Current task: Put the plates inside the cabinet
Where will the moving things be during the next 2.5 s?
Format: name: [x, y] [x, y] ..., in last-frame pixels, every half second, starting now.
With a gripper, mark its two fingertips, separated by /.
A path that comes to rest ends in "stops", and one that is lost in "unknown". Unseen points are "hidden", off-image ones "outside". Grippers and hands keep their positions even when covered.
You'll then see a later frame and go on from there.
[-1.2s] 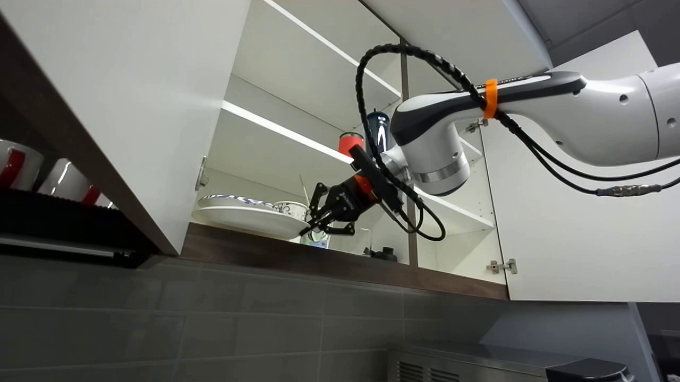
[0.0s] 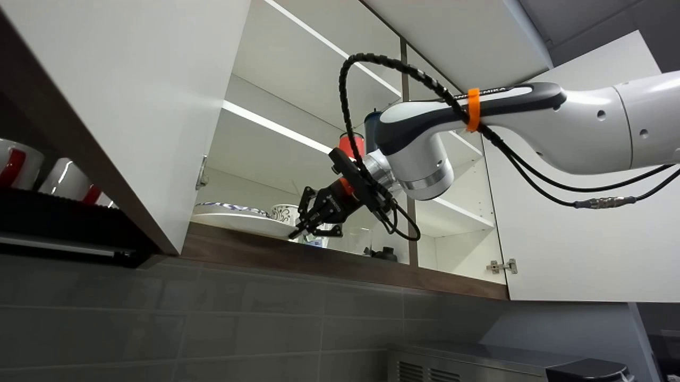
gripper: [290, 238]/[289, 237] [292, 241]/[284, 228] [307, 239]/[287, 209] [324, 227]/[302, 192] [354, 206]/[333, 168] [381, 201]/[364, 160]

